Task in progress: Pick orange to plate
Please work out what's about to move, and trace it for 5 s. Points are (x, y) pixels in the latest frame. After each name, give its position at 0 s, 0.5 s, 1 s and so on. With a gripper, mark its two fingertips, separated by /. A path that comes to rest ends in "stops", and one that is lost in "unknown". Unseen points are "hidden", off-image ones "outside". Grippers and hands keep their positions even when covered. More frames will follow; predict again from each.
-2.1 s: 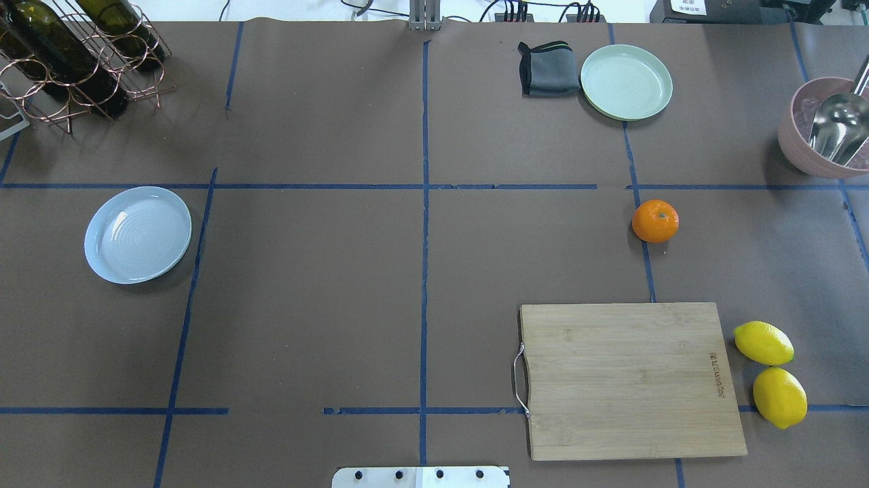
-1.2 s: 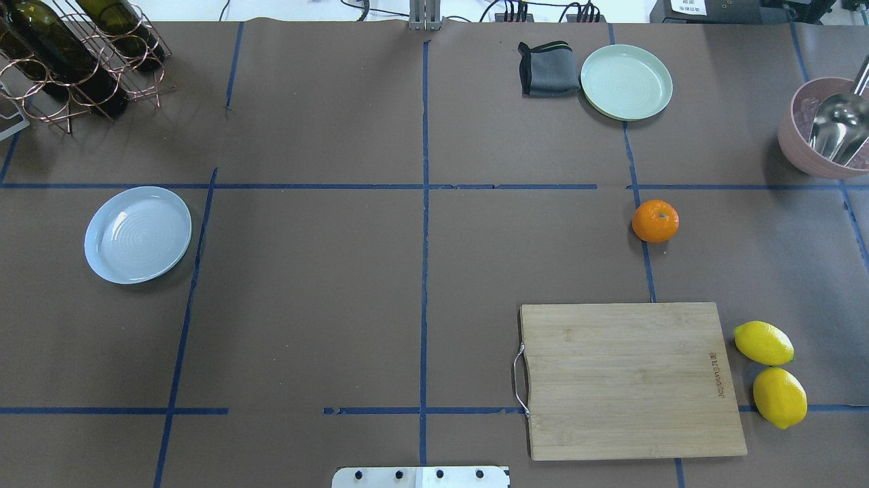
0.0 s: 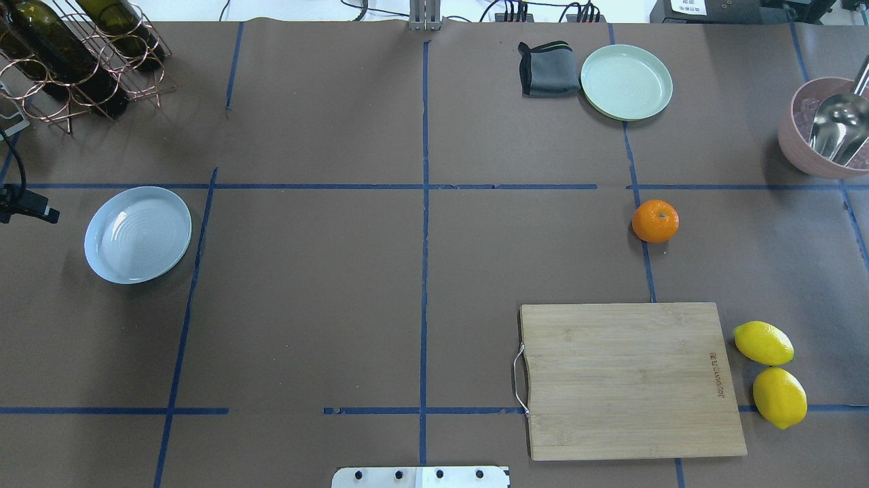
light blue plate: (139, 235) (139, 235) (139, 235) (139, 235) (139, 235) (140, 245) (219, 232) (353, 224) (421, 237) (433, 247) (437, 255)
robot's left gripper: (9, 217)/(53, 218) (36, 221)/(81, 222) (50, 225)/(92, 228) (54, 228)/(94, 230) (77, 238)/(105, 240) (97, 239)/(98, 239) (166, 213)/(167, 213) (322, 229)/(323, 229) (375, 244)/(376, 243) (377, 252)/(398, 249) (370, 253)/(412, 241)
robot's right gripper: outside outside outside outside outside outside outside outside outside (839, 187)/outside (726, 193)/(778, 191)

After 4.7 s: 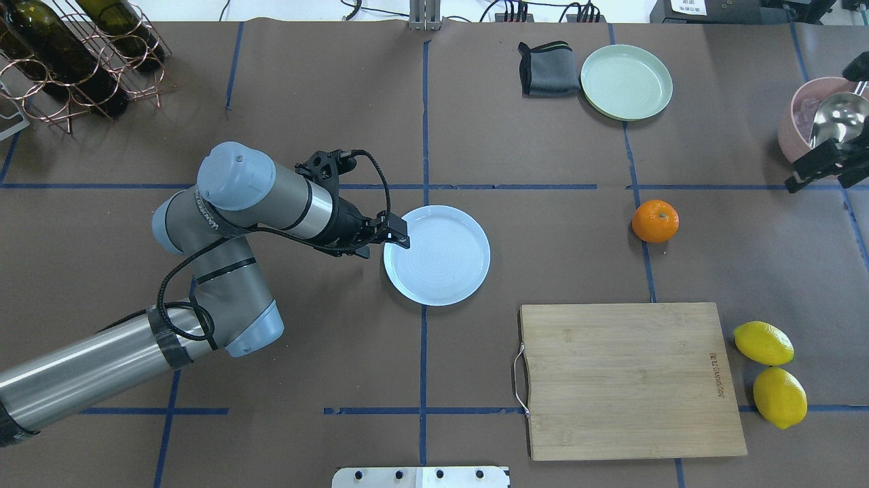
orange: (654, 221) (654, 221) (654, 221) (654, 221) (654, 221) (654, 221) (629, 211) (530, 217) (456, 235) (441, 246) (440, 249)
robot's left gripper: (373, 252)/(405, 244) (373, 254)/(414, 241) (374, 255)/(416, 242) (376, 255)/(417, 242) (376, 254)/(418, 242) (376, 255)/(418, 242) (377, 254)/(419, 241) (363, 256)/(405, 244) (359, 256)/(401, 244) (359, 256)/(401, 245) (340, 234)/(380, 221)
robot's right gripper: (788, 188)/(838, 184) (683, 200)/(734, 201) (650, 209)/(699, 211) (641, 213)/(690, 215) (631, 215)/(679, 216) (630, 221)/(675, 221) (616, 216)/(655, 217) (506, 210)/(545, 219) (431, 230)/(470, 241) (423, 243)/(461, 254) (418, 242)/(466, 255)

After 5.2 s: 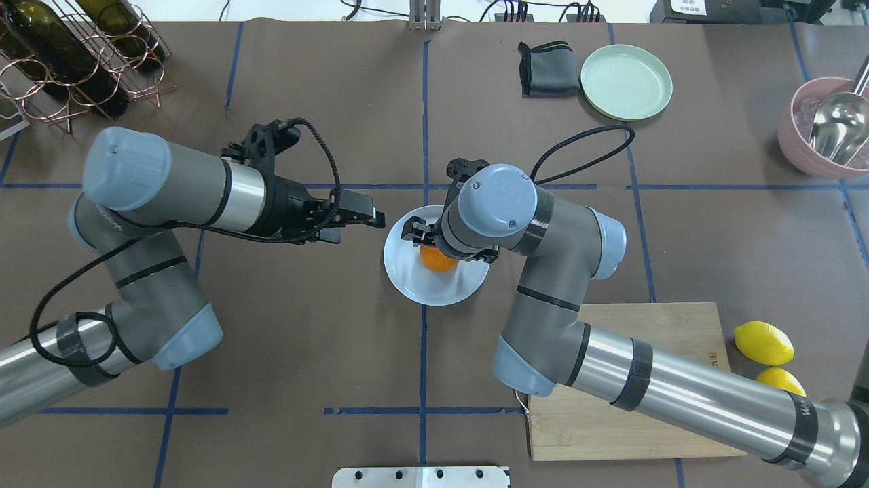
robot's left gripper: (307, 219)/(347, 206) (156, 173)/(191, 170) outside/(23, 156) outside outside outside outside stops
robot's right gripper: (421, 233)/(469, 247) (540, 181)/(590, 202) (740, 166)/(790, 172) outside outside outside outside outside outside outside outside

